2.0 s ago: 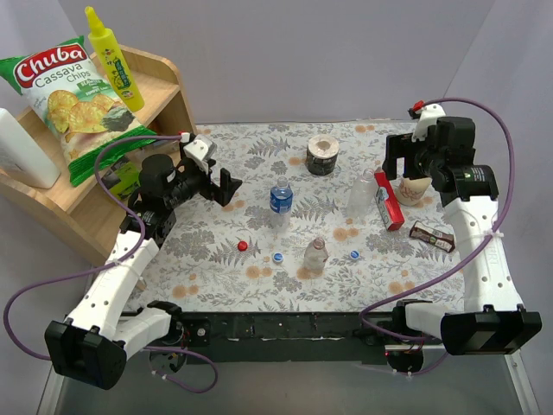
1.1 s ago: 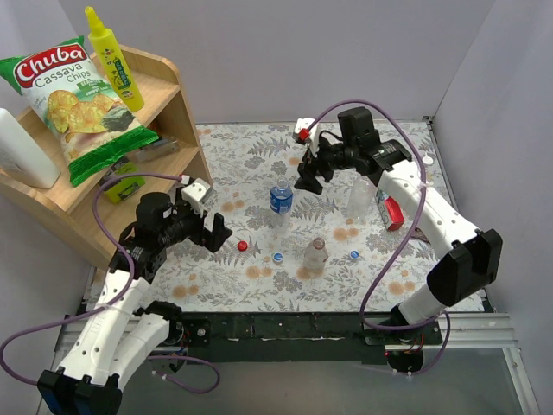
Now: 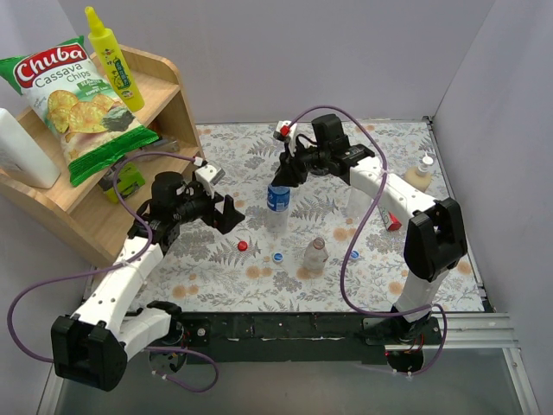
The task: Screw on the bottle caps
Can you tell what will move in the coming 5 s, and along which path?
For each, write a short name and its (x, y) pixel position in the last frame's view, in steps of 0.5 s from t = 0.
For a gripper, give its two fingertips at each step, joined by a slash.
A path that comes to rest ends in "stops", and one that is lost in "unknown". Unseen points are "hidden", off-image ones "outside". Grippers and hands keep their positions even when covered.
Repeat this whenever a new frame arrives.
clear bottle with blue label: (277, 204) (266, 189) (265, 189) (263, 189) (262, 188) (258, 181) (222, 161) (194, 149) (196, 153) (199, 159) (231, 188)
blue and white bottle cap: (277, 258) (277, 258) (277, 258) (277, 258) (277, 258) (277, 258) (277, 258) (277, 258) hidden hidden (318, 156)
robot's left gripper: (224, 199)/(245, 216) (250, 190)/(264, 211) (261, 192)/(273, 213) (264, 193)/(273, 212) (263, 196)/(271, 213) (261, 196)/(268, 208) (227, 170)/(240, 180) (206, 164)/(220, 173) (208, 167)/(221, 177) (210, 170)/(223, 180) (242, 196)/(251, 208)
robot's right gripper: (272, 181)/(275, 175) (266, 164)/(269, 159) (264, 163)/(267, 158) (262, 163)/(264, 158) (261, 162)/(264, 156) (270, 162)/(278, 144) (283, 230)/(280, 208) (274, 259)/(267, 243) (278, 264)/(272, 249) (279, 260)/(275, 253) (293, 176)/(294, 166)

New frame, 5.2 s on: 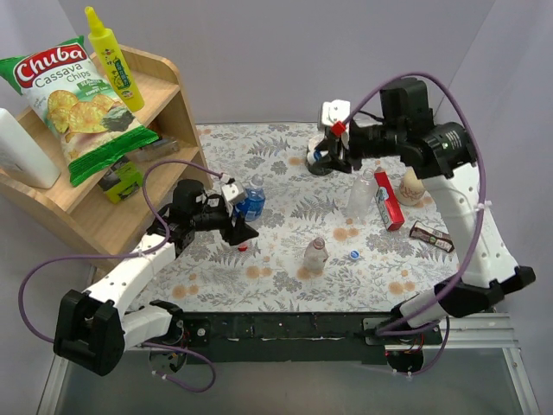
clear bottle with blue label: (251, 206) (250, 224) (257, 232) (258, 235) (257, 236) (257, 238) (257, 238) (257, 238) (257, 239) (256, 237) (252, 229)
blue and white bottle cap: (318, 156) (277, 205) (270, 211) (268, 215) (267, 219) (265, 224) hidden hidden hidden hidden hidden
robot's left gripper: (253, 220)/(259, 233) (250, 226)/(253, 242) (260, 235)/(261, 252) (262, 238)/(263, 255) (263, 237)/(266, 253) (262, 237)/(265, 254) (263, 237)/(266, 254) (264, 235)/(267, 252) (262, 237)/(265, 253) (260, 235)/(264, 252) (254, 226)/(261, 240)
robot's right gripper: (312, 163)/(313, 151) (275, 220)/(272, 210) (270, 215)/(266, 204) (273, 223)/(268, 213) (273, 222)/(269, 212) (271, 225)/(267, 215) (273, 225)/(268, 215) (273, 223)/(267, 213) (273, 226)/(267, 217) (271, 229)/(265, 219) (259, 214)/(259, 205)

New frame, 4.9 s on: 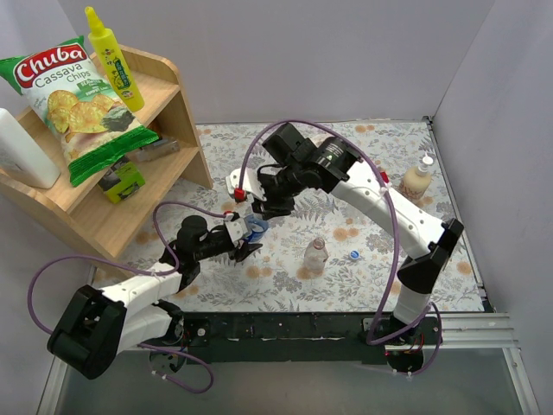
clear bottle with blue label: (253, 231) (250, 227) (251, 225) (259, 218) (264, 207) (266, 206) (267, 204) (268, 201) (267, 198) (268, 203) (269, 202)
blue and white bottle cap: (257, 215) hidden hidden (263, 190) (269, 176) (270, 175) (272, 174) (271, 171) (268, 168) (271, 172) (274, 170)
robot's left gripper: (257, 228)/(263, 243) (252, 226)/(260, 240) (254, 223)/(263, 236) (269, 223)/(275, 237) (274, 219)/(279, 232) (275, 217)/(280, 231) stops
robot's right gripper: (263, 219)/(260, 209) (260, 212)/(261, 203) (263, 227)/(266, 199) (272, 185)/(276, 153) (263, 197)/(262, 167) (259, 195)/(258, 165) (257, 207)/(255, 177) (264, 205)/(266, 174) (283, 192)/(291, 163) (256, 190)/(256, 161) (257, 202)/(256, 173)

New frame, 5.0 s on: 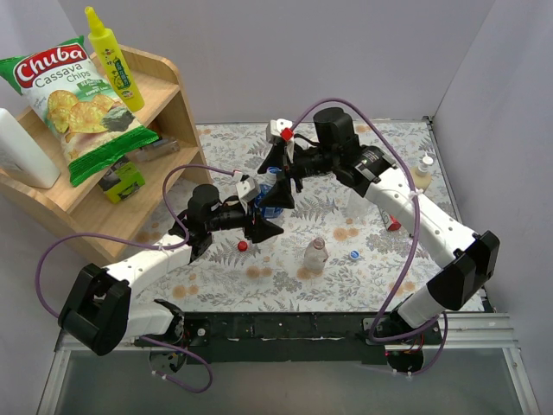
clear bottle with blue label: (270, 202) (268, 197) (269, 201) (271, 200) (273, 200) (273, 203) (272, 206) (273, 207) (274, 208) (273, 212) (271, 229)
blue and white bottle cap: (274, 170) (270, 165) (272, 170) (275, 169) (277, 169) (277, 172) (278, 175) (280, 176) (285, 177) (287, 185) hidden
robot's left gripper: (278, 216)/(283, 228) (278, 212)/(284, 224) (277, 217)/(282, 229) (279, 215)/(284, 228) (281, 215)/(286, 227) (279, 216)/(284, 228) (280, 222)/(284, 235) (280, 223)/(284, 235) (282, 222)/(286, 234) (281, 222)/(285, 235) (270, 237)/(271, 254)
robot's right gripper: (257, 202)/(257, 173) (272, 207)/(275, 175) (269, 183)/(275, 152) (259, 199)/(260, 171) (269, 203)/(273, 172) (278, 199)/(285, 169) (261, 199)/(261, 170) (262, 204)/(262, 175) (268, 204)/(268, 174) (274, 206)/(277, 175) (297, 223)/(291, 192)

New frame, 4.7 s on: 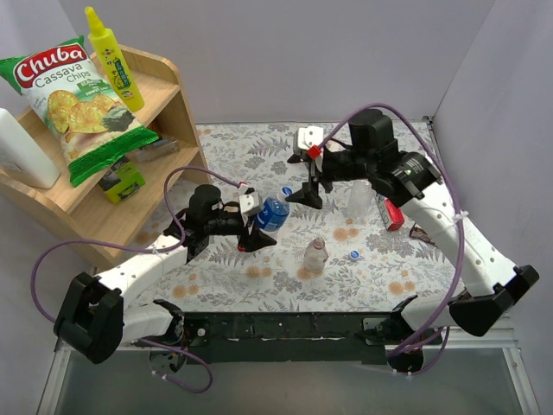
clear bottle with blue label: (271, 215) (271, 241) (271, 246) (270, 238) (270, 221) (272, 226) (274, 227) (276, 224) (275, 212) (272, 217) (274, 225)
blue and white bottle cap: (287, 191) hidden hidden hidden hidden (279, 205) (281, 203) (282, 198) hidden (278, 191) (281, 200)
robot's left gripper: (274, 227)/(277, 241) (272, 247)/(271, 264) (273, 249)/(271, 266) (273, 246)/(273, 263) (271, 228)/(279, 241) (277, 238)/(280, 254) (281, 236)/(284, 252) (283, 234)/(286, 249) (279, 218)/(288, 230) (278, 228)/(282, 242) (281, 233)/(283, 248)
robot's right gripper: (285, 198)/(287, 163) (290, 240)/(279, 216) (294, 245)/(284, 229) (291, 240)/(286, 230) (269, 201)/(271, 190) (286, 196)/(283, 173) (281, 208)/(275, 192) (278, 203)/(276, 196) (275, 181)/(279, 175) (280, 187)/(281, 165) (280, 204)/(274, 186)

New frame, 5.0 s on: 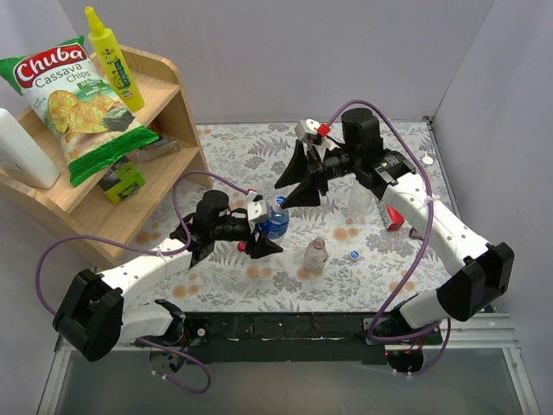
clear bottle with blue label: (274, 225) (276, 221) (276, 209) (272, 222) (273, 222) (274, 220) (273, 217) (280, 202) (290, 183) (297, 173) (300, 177)
blue and white bottle cap: (281, 201) (282, 195) (278, 180) (279, 198) (280, 197) (280, 196) (280, 191) hidden hidden hidden hidden
robot's left gripper: (281, 233)/(283, 248) (283, 230)/(286, 245) (280, 217)/(287, 229) (277, 229)/(281, 244) (280, 231)/(282, 247) (279, 228)/(283, 242) (279, 225)/(284, 239) (276, 212)/(290, 235) (248, 221)/(268, 241) (248, 225)/(268, 245) (249, 228)/(268, 249)
robot's right gripper: (280, 203)/(274, 186) (278, 200)/(276, 193) (275, 183)/(278, 176) (279, 211)/(274, 186) (277, 207)/(274, 195) (276, 201)/(274, 192) (276, 198)/(275, 189) (277, 190)/(278, 181) (291, 144)/(294, 136) (292, 154)/(295, 147) (297, 153)/(301, 147)

